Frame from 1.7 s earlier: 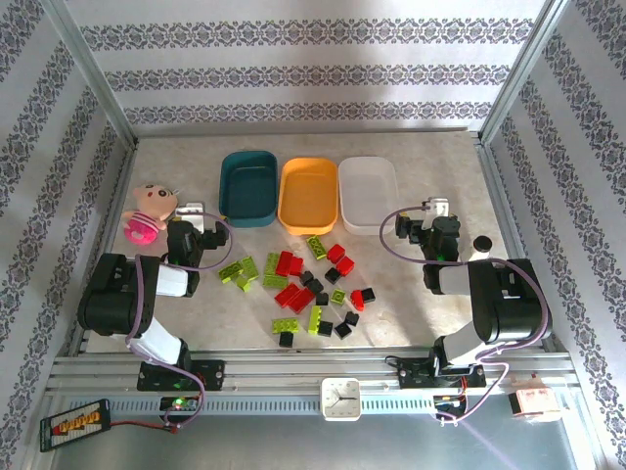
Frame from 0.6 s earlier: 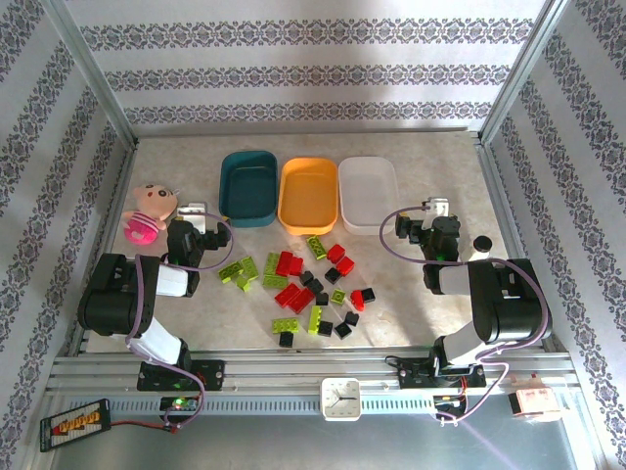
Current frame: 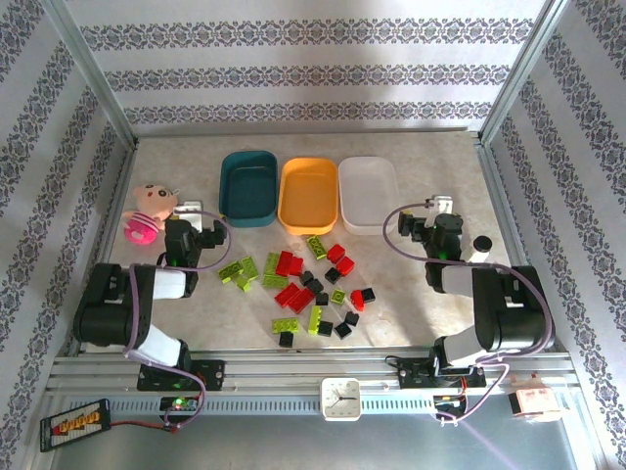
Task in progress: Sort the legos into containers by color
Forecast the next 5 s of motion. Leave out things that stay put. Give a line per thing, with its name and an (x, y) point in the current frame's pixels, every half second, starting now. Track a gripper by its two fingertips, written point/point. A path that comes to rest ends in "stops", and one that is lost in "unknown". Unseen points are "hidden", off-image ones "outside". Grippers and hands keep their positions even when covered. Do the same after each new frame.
small red brick: (335, 254) (335, 254) (335, 254) hidden hidden hidden hidden (359, 211) stops
robot's left gripper: (184, 216)/(217, 217) (156, 206)/(186, 188) (179, 217)/(196, 200) (217, 240)/(236, 228) (218, 248)/(237, 235) (219, 250)/(237, 237) (215, 252)/(235, 238) (205, 259)/(227, 243) (218, 277)/(241, 269) (234, 283)/(251, 276) (237, 278)/(246, 275)
robot's right gripper: (408, 211)/(442, 213) (436, 195)/(467, 213) (384, 220)/(412, 232) (332, 260)/(359, 254) (329, 256)/(351, 248) (330, 258)/(345, 251) (339, 226)/(351, 223) (354, 202)/(375, 203) (346, 220)/(370, 220) (348, 219)/(371, 219) (350, 223)/(373, 223)

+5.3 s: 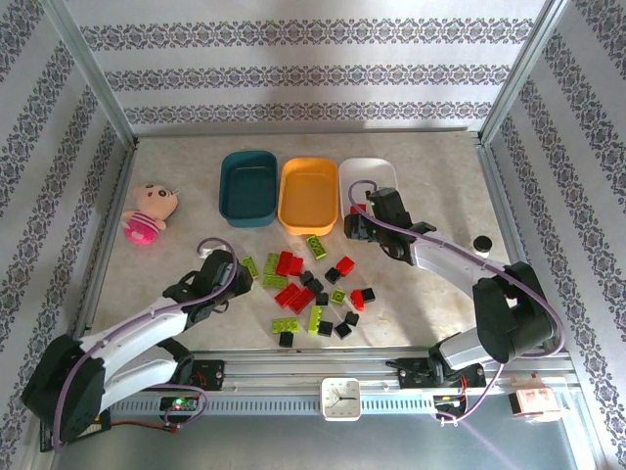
small green brick: (246, 282) (247, 232) (245, 198) hidden (248, 203) (248, 203) (248, 203) hidden hidden (252, 203) (252, 203)
long green brick: (316, 247) (316, 247) (316, 247) (316, 247) (316, 247) (316, 247) (315, 234) (256, 203) hidden (242, 208) (242, 208)
robot's left gripper: (241, 277)/(247, 275) (237, 206)/(242, 204) (238, 189)/(249, 185) (224, 204)/(249, 195) (208, 252)/(236, 240) (199, 261)/(228, 248) (194, 263)/(223, 249) (194, 268)/(222, 253) (198, 274)/(227, 260) (213, 275)/(243, 266) (219, 269)/(242, 262)
robot's right gripper: (351, 223)/(374, 224) (352, 225)/(375, 226) (344, 240)/(367, 240) (318, 254)/(340, 247) (309, 254)/(329, 247) (314, 253)/(324, 249) (312, 242)/(320, 239) (251, 204)/(259, 201) (238, 198)/(255, 192) (270, 215)/(288, 208) (285, 223)/(302, 217)

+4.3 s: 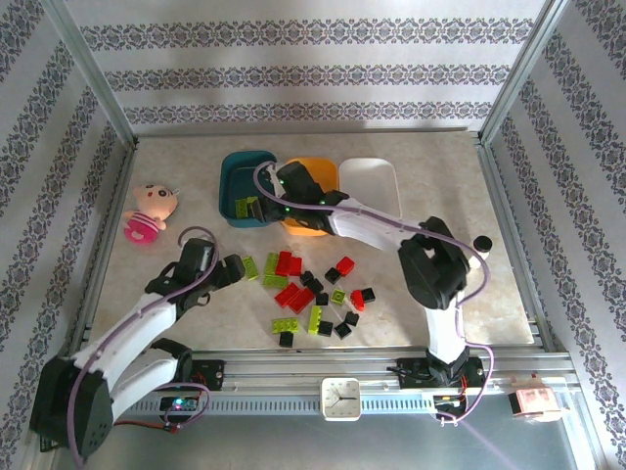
long green brick: hidden hidden hidden (231, 273) hidden hidden (229, 283) (228, 281) hidden (253, 211) (253, 211)
long green brick: (249, 268) (248, 269) (247, 269) (247, 267) (247, 254) (247, 263) (246, 280) (251, 282) (252, 282) (252, 282) hidden
robot's left gripper: (210, 276)/(237, 266) (217, 272)/(244, 264) (217, 270)/(243, 263) (219, 268)/(238, 262) (221, 222)/(241, 216) (216, 279)/(238, 274) (214, 279)/(237, 272) (217, 277)/(236, 271) (227, 207)/(247, 202) (233, 188)/(257, 184) (237, 240)/(264, 240)
robot's right gripper: (257, 207)/(275, 201) (283, 225)/(301, 219) (289, 225)/(307, 219) (295, 224)/(313, 219) (307, 228)/(325, 223) (305, 241)/(323, 236) (307, 243)/(326, 238) (314, 241)/(332, 236) (315, 239)/(334, 234) (318, 237)/(338, 232) (320, 237)/(340, 232)

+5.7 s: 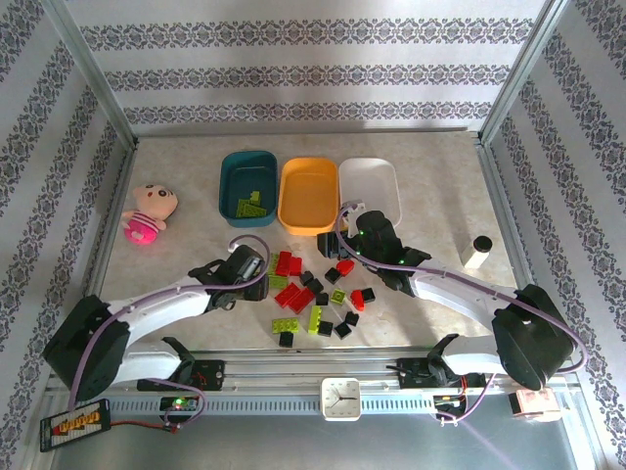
small red brick: (344, 265) (344, 265) (344, 265) (344, 265) (344, 265) (344, 265) hidden (339, 281) (309, 287) hidden hidden
robot's left gripper: (240, 282)/(262, 285) (245, 281)/(258, 283) (249, 234)/(260, 234) (245, 190)/(258, 188) (238, 198)/(269, 192) (230, 255)/(257, 247) (227, 260)/(253, 252) (226, 259)/(253, 251) (226, 259)/(252, 251) (225, 260)/(251, 252) (223, 264)/(250, 256)
robot's right gripper: (320, 236)/(340, 231) (320, 236)/(340, 231) (322, 236)/(342, 231) (322, 236)/(342, 232) (323, 242)/(343, 238) (340, 258)/(362, 261) (338, 259)/(358, 265) (344, 257)/(353, 259) (345, 238)/(364, 239) (303, 279)/(324, 271) (292, 291)/(311, 282)

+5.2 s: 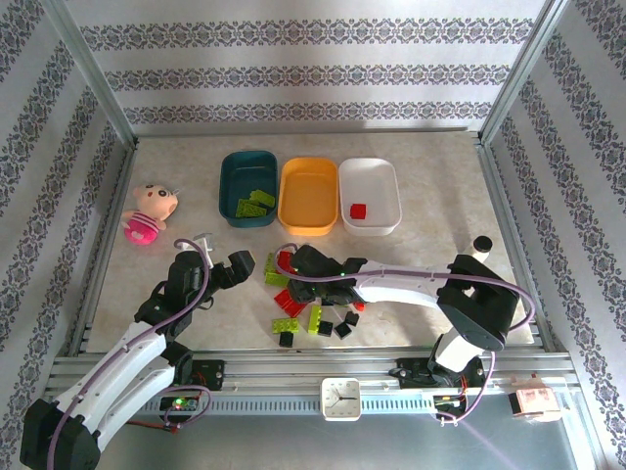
long green brick: (285, 325) (285, 325) (285, 325) (285, 325) hidden hidden hidden (279, 303) stops
long red brick: (287, 295) (287, 295) (287, 295) (287, 295) (287, 295) (286, 290) (285, 284) (285, 279) stops
robot's left gripper: (223, 264)/(250, 256) (223, 265)/(250, 257) (220, 270)/(247, 261) (246, 294)/(271, 294) (271, 328)/(294, 338) (276, 324)/(299, 332) (248, 307)/(273, 312) (257, 321)/(280, 328) (262, 314)/(281, 318) (258, 301)/(268, 302) (262, 226)/(271, 226)
robot's right gripper: (295, 289)/(308, 283) (329, 219)/(341, 218) (361, 186)/(379, 190) (349, 210)/(370, 211) (353, 231)/(375, 232) (356, 233)/(377, 234) (355, 237)/(377, 238) (358, 241)/(379, 242) stops

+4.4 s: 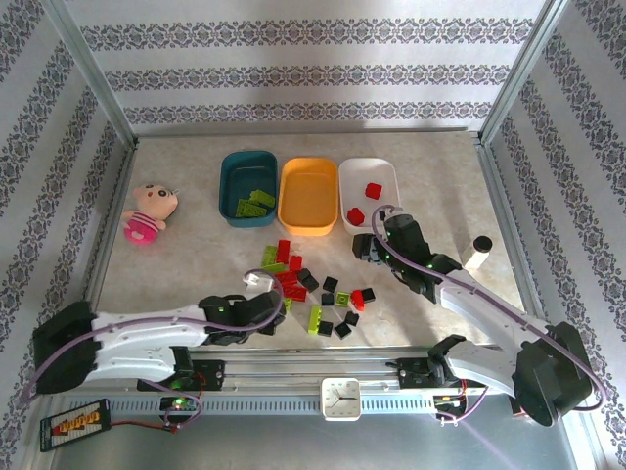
rounded red brick: (357, 300) (357, 300) (357, 300) (357, 300) (357, 300) hidden hidden hidden hidden hidden (357, 202)
robot's left gripper: (263, 310)/(273, 312) (249, 239)/(258, 238) (305, 201)/(314, 202) (298, 197)/(324, 197) (265, 257)/(295, 256) (245, 266)/(274, 263) (239, 270)/(269, 267) (237, 274)/(267, 270) (230, 271)/(261, 267) (227, 273)/(258, 268) (221, 277)/(251, 272)
robot's right gripper: (358, 240)/(380, 241) (361, 240)/(382, 242) (361, 248)/(382, 249) (362, 254)/(383, 256) (356, 287)/(375, 287) (356, 307)/(370, 307) (349, 301)/(360, 301) (349, 297)/(356, 296) (348, 258)/(353, 258) (362, 196)/(367, 196) (363, 193)/(378, 196)

